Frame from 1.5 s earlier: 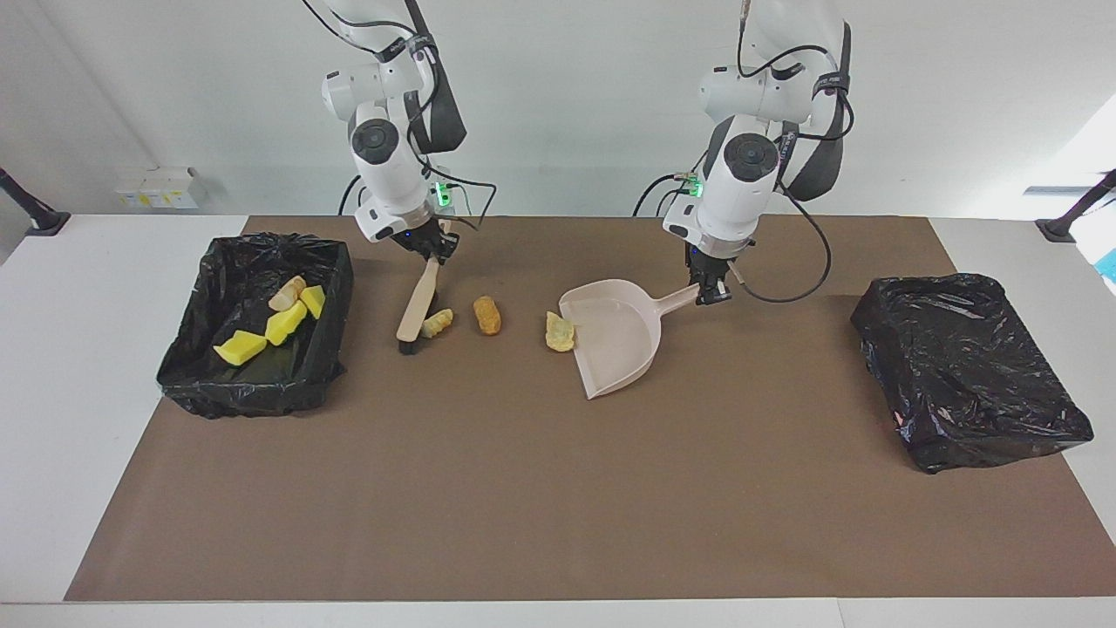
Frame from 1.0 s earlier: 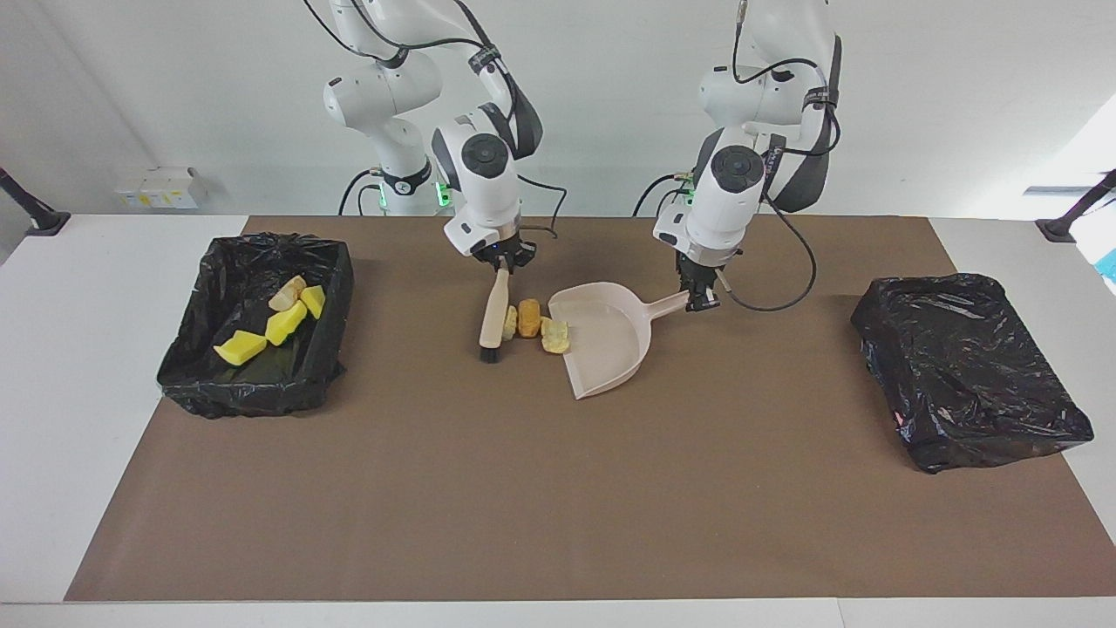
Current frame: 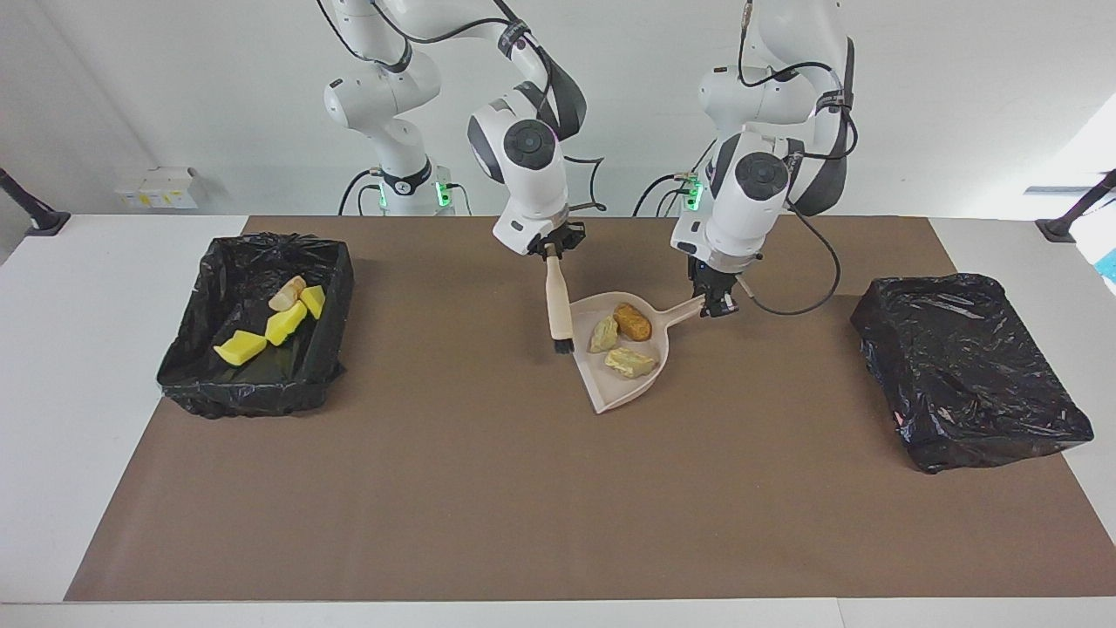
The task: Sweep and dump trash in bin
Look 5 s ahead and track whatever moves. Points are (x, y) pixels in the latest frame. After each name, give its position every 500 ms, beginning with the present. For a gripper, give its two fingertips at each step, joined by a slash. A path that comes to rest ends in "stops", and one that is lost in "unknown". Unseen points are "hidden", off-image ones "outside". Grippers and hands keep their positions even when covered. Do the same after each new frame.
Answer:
wooden-handled brush: (558, 300) (575, 287) (593, 274) (610, 262) stops
beige dustpan: (623, 344) (675, 354) (727, 365) (780, 375) (876, 344) (976, 303) (1029, 273) (1029, 276) (1034, 283) (1060, 292) (1046, 291)
small yellow ridged food piece: (603, 333) (653, 345) (702, 358) (752, 370) (846, 342) (945, 303) (998, 277) (969, 309) (933, 352) stops
orange-brown nugget: (633, 323) (678, 329) (724, 336) (770, 342) (859, 312) (949, 273) (999, 245) (974, 276) (939, 321) (926, 321) (926, 321)
pale yellow dumpling: (630, 361) (687, 372) (744, 382) (801, 392) (899, 362) (999, 318) (1054, 284) (1027, 308) (994, 342) (966, 337) (966, 337)
robot's left gripper: (696, 301)/(704, 315) (740, 301)/(752, 313) (762, 301)/(775, 313) (829, 289)/(846, 299) (925, 258)/(944, 268) (1010, 209)/(1030, 217) (1046, 178)/(1067, 184) (1049, 175)/(1071, 181) (1075, 186)/(1099, 191) outside outside
robot's right gripper: (547, 258)/(560, 257) (550, 252)/(563, 250) (598, 234)/(610, 233) (600, 232)/(611, 232) (569, 239)/(613, 239) (490, 268)/(540, 261) (383, 296)/(438, 280) (293, 302)/(354, 288) (230, 293)/(294, 289) (238, 247)/(301, 248) (245, 242)/(307, 243)

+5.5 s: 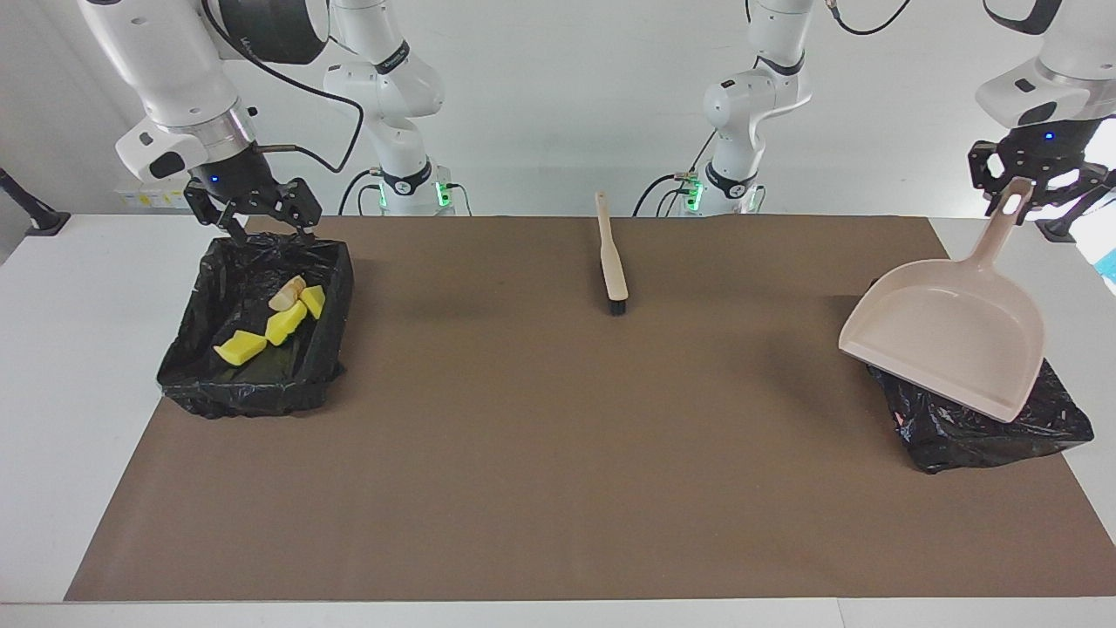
beige dustpan: (950, 324) (801, 346) (680, 370) (620, 390) (607, 399) stops
robot's left gripper: (995, 212)/(1022, 218) (813, 237)/(835, 242) (686, 269)/(706, 273) (622, 305)/(639, 309) (609, 312)/(626, 315) (609, 315)/(640, 318) (693, 306)/(744, 307) (794, 259)/(851, 260) (841, 212)/(903, 209) (867, 212)/(928, 207) (861, 208)/(921, 205)

